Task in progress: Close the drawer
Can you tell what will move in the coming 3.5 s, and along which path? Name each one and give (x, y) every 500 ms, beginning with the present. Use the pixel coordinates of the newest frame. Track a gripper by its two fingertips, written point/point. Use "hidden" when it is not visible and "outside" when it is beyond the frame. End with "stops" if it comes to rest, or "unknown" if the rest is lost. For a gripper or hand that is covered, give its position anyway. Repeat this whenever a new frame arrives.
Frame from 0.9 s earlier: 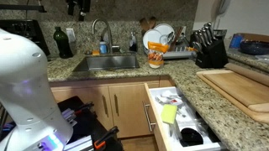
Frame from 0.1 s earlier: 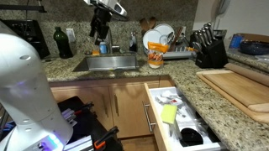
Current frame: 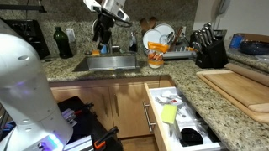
wooden drawer with metal handle: (177, 121) (177, 121) (177, 121) (177, 121) (177, 121) (177, 121) (186, 122) (196, 123)
black robot gripper: (95, 41)/(100, 49) (105, 59)/(105, 68) (116, 68)/(116, 76) (123, 78)/(122, 86) (125, 88)/(124, 95) (135, 105)/(137, 111) (147, 113)/(151, 119) (163, 111)/(169, 116)

